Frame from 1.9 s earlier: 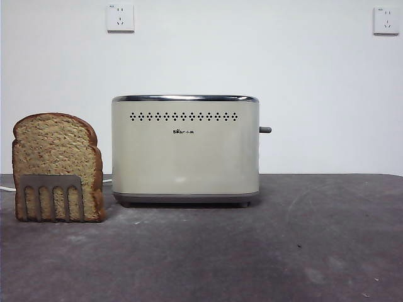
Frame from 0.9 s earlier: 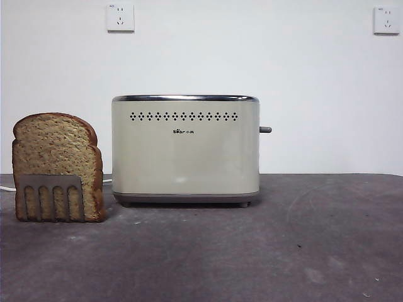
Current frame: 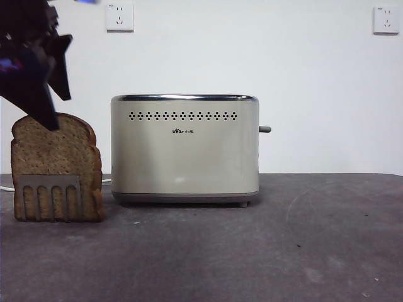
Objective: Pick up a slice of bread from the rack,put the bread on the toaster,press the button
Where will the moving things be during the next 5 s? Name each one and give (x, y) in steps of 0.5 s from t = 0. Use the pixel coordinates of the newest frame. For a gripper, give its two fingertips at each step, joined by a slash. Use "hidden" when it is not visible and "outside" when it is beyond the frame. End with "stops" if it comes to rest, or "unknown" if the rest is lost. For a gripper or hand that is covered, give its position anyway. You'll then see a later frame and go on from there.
slice of bread: (57, 168) (57, 168) (55, 157) (93, 63) (144, 29) (171, 58) (183, 81) (192, 108) stops
left gripper: (55, 129)/(67, 99) (58, 142)/(64, 127) (59, 129)/(61, 124) outside (156, 20)/(157, 18) (166, 35)/(168, 33) (177, 58)/(179, 56) (182, 79)/(185, 76) (174, 12)/(176, 9) outside outside
right gripper: outside outside outside outside outside outside outside outside (301, 49)/(300, 46) (276, 94)/(275, 91) (266, 117)/(266, 115)

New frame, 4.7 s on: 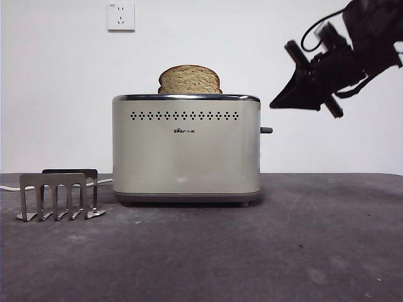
slice of bread: (190, 108) (190, 109) (190, 133) (190, 133) (183, 112) stops
gray toaster lever: (266, 130) (266, 131) (266, 156) (266, 158) (266, 135) (266, 130) stops
right gripper: (271, 107)/(270, 104) (264, 124)/(263, 122) (262, 151)/(262, 149) (262, 153)/(261, 150) (275, 89)/(274, 86) outside outside outside outside outside outside

